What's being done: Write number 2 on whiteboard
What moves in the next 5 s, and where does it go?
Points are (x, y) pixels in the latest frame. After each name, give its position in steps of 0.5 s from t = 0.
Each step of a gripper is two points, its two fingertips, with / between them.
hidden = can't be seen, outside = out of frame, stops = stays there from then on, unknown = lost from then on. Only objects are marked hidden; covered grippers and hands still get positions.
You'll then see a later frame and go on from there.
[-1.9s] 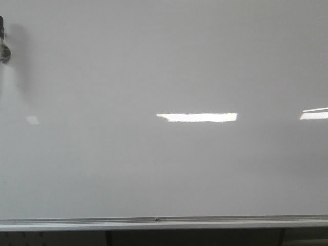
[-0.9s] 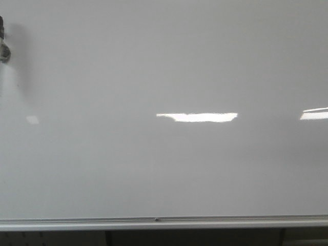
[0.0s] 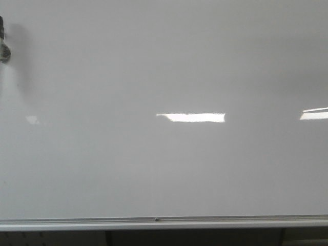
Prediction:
black marker with taped magnet: (2, 49) (2, 49) (2, 49) (2, 49) (2, 49) (2, 49) (2, 49) (2, 38) (8, 5) (45, 6) (92, 14)
left gripper: outside outside outside outside outside (12, 44)/(15, 69) (16, 47)/(11, 71) (20, 50)/(6, 73) outside (28, 46)/(37, 34) (72, 65)/(80, 52)
right gripper: outside outside outside outside outside outside outside outside outside (289, 17)/(270, 3) (216, 20)/(188, 2)

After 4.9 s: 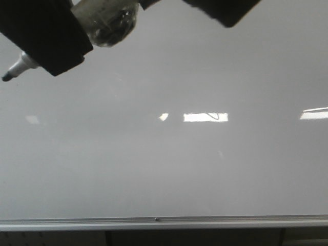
black marker with taped magnet: (91, 14) (95, 13) (99, 12) (115, 23) (215, 17) (316, 45) (296, 37) (278, 35) (264, 30) (252, 28) (249, 53)
left gripper: (71, 66)/(79, 52) (75, 65)/(84, 51) (80, 64)/(89, 50) (73, 55)/(88, 35) outside outside outside outside outside outside outside
right gripper: (223, 22)/(192, 3) (191, 15)/(170, 2) (159, 9)/(148, 1) (168, 17)/(153, 6) outside outside (317, 26)/(323, 37) (294, 28)/(301, 39) (278, 25)/(285, 35) (263, 25)/(270, 34) (262, 53)/(270, 62)

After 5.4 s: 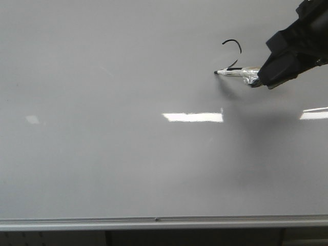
black marker with taped magnet: (247, 73) (282, 53) (224, 32) (215, 35) (214, 35) (213, 34) (125, 16) hidden hidden hidden (0, 50)
left gripper: outside outside outside (116, 37)/(137, 22) (186, 86)/(197, 66) (186, 77)/(195, 62) (109, 45)/(104, 39) outside outside outside (11, 64)/(0, 78)
right gripper: (261, 77)/(270, 86) (300, 57)/(308, 66) (288, 35)/(281, 34) (283, 38)/(276, 37) (282, 38)/(274, 36) (280, 37)/(272, 34) outside outside outside outside outside

